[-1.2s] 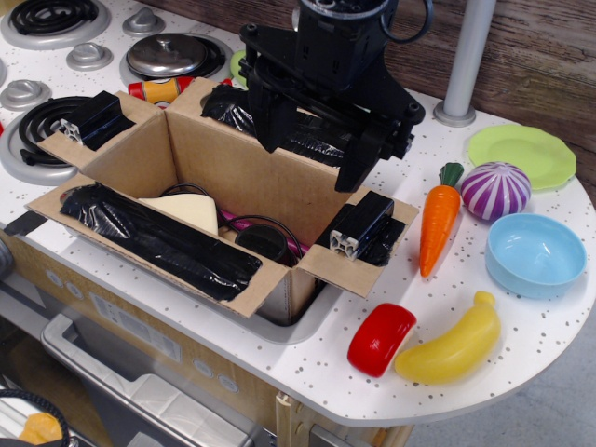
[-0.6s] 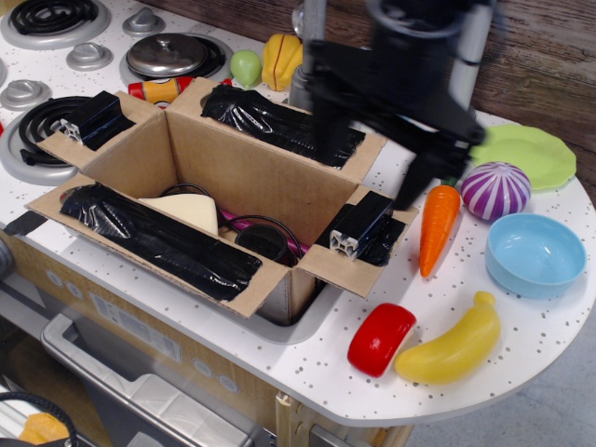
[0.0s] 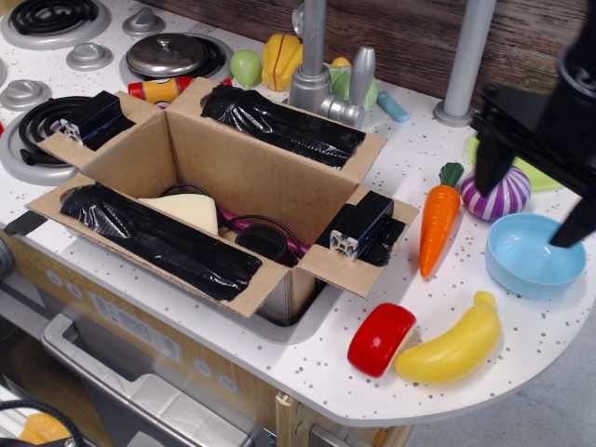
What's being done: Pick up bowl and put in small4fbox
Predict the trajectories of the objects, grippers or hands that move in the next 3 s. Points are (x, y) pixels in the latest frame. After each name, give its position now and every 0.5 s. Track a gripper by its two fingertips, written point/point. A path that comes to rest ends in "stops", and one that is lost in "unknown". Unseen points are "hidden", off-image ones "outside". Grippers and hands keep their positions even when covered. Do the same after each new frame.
light blue bowl: (535, 255) (535, 255) (535, 255) (535, 255) (531, 238) (501, 197) (372, 80)
black robot gripper: (484, 195)/(558, 246) (544, 223)/(594, 275) (543, 251)/(594, 296) (541, 277)/(588, 310) (549, 261)/(577, 287) (532, 218)/(549, 244) (404, 96)/(419, 124)

